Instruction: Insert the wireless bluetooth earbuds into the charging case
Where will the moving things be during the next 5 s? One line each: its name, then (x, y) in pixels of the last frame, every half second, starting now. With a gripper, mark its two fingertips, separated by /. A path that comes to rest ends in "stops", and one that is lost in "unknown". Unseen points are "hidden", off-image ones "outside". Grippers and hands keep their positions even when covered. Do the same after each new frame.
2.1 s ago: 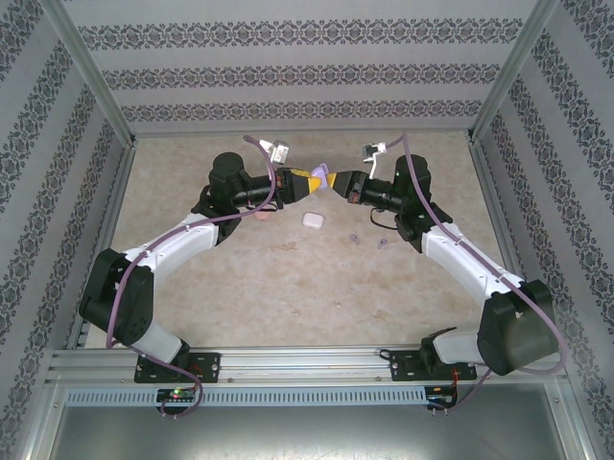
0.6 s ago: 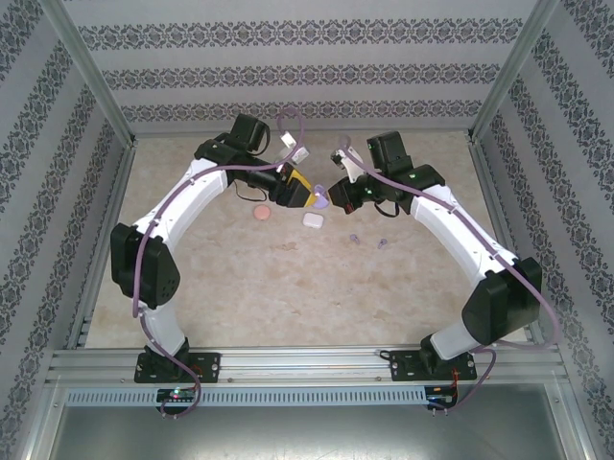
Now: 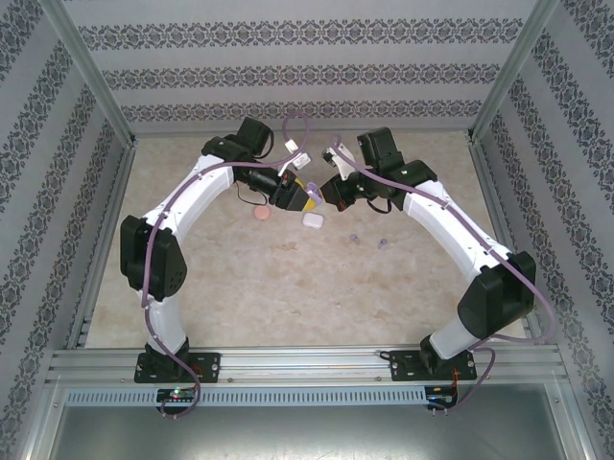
purple charging case: (314, 195) (314, 194) (314, 193) (316, 190) (291, 174) (285, 160) (287, 159) (287, 160) (288, 160) (289, 160) (288, 168)
robot's left gripper: (311, 199)/(314, 206) (312, 201)/(314, 205) (313, 200)/(314, 204) (315, 198)/(315, 200) (292, 182)/(295, 186) (289, 165)/(293, 169) (291, 165)/(295, 169) (291, 166)/(295, 170) (291, 166)/(295, 170) (293, 167)/(297, 171) (288, 180)/(292, 185)
robot's right gripper: (321, 193)/(321, 193) (320, 193)/(320, 193) (321, 193)/(321, 193) (323, 188)/(334, 182) (345, 204)/(361, 203) (349, 232)/(366, 231) (346, 236)/(361, 234) (348, 238)/(360, 236) (350, 238)/(358, 237) (353, 238)/(357, 237) (354, 200)/(358, 199)

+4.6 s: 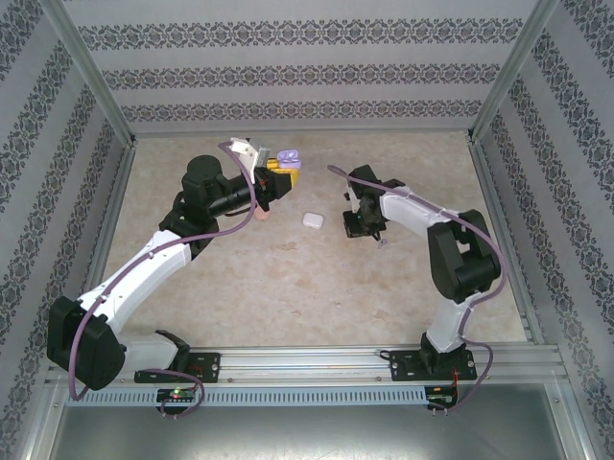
purple charging case: (289, 160) (288, 170) (295, 180) (301, 182) (302, 181) (304, 180) (304, 180) (304, 180) (305, 179) (303, 175) (300, 173)
robot's left gripper: (293, 167)/(297, 171) (287, 185)/(291, 190) (297, 185)/(301, 191) (305, 185)/(309, 192) (307, 184)/(310, 191) (307, 183)/(311, 189) (307, 183)/(311, 190) (308, 184)/(312, 190) (308, 185)/(312, 191) (306, 178)/(310, 184) (302, 175)/(306, 181)
robot's right gripper: (352, 234)/(357, 233) (354, 187)/(359, 187) (330, 169)/(334, 168) (306, 174)/(311, 172) (304, 172)/(308, 171) (304, 177)/(307, 175) (304, 176)/(307, 175) (303, 178)/(306, 177) (299, 185)/(305, 182) (339, 158)/(363, 155) (374, 199)/(395, 209)

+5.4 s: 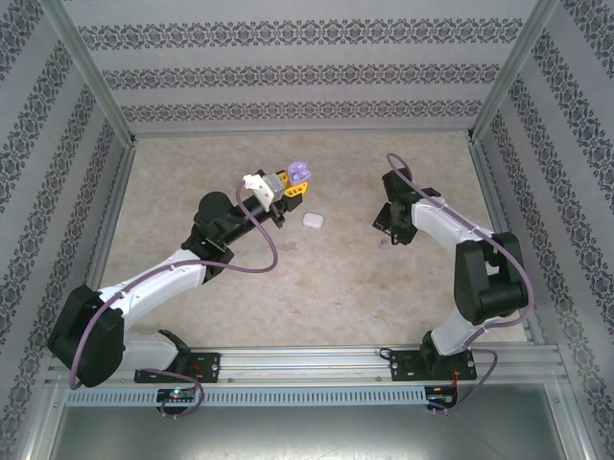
purple earbud: (382, 243) (382, 243) (382, 243) (382, 243) hidden hidden hidden (313, 179) hidden hidden hidden
robot's right gripper: (382, 227)/(397, 236) (381, 235)/(393, 243) (378, 240)/(389, 247) (381, 242)/(388, 246) (380, 239)/(384, 242) (360, 191)/(365, 193) (335, 163)/(342, 163) (318, 171)/(325, 169) (308, 173)/(314, 171) (307, 176)/(313, 174) (302, 177)/(314, 173)

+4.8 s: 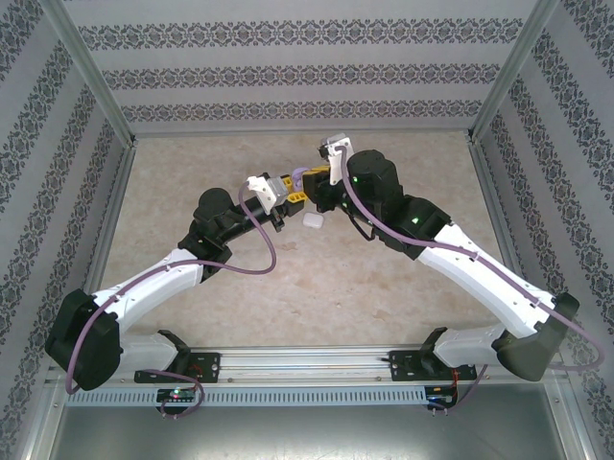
purple charging case: (302, 179) (304, 179) (307, 179) (308, 179) (308, 179) (308, 180) (309, 182) (310, 193) (313, 210) (305, 231) (300, 249)
robot's left gripper: (306, 183)/(310, 189) (309, 183)/(313, 189) (310, 182)/(314, 189) (310, 182)/(314, 189) (310, 182)/(314, 189) (310, 182)/(314, 189) (311, 184)/(315, 190) (315, 187)/(318, 193) (314, 208)/(318, 211) (304, 239)/(308, 239) (300, 256)/(305, 256)
robot's right gripper: (303, 177)/(310, 175) (301, 171)/(323, 165) (331, 147)/(347, 148) (334, 162)/(336, 162) (318, 171)/(320, 172) (339, 158)/(341, 158) (301, 147)/(302, 147) (339, 178)/(339, 178) (381, 193)/(388, 196) (389, 201)/(403, 207) (392, 213)/(410, 220)

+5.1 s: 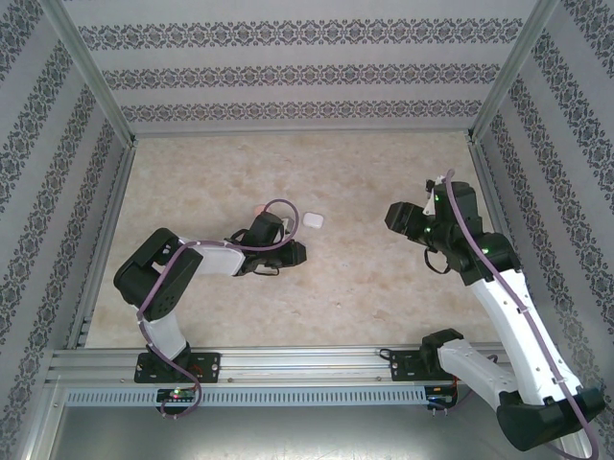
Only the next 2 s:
robot's left gripper: (300, 256)/(305, 256) (276, 255)/(292, 254) (228, 207)/(263, 210) (196, 217)/(232, 224) (186, 221)/(220, 226)
robot's right gripper: (392, 214)/(412, 222) (393, 218)/(420, 229) (407, 213)/(445, 223) (410, 208)/(447, 213) (399, 218)/(433, 219)

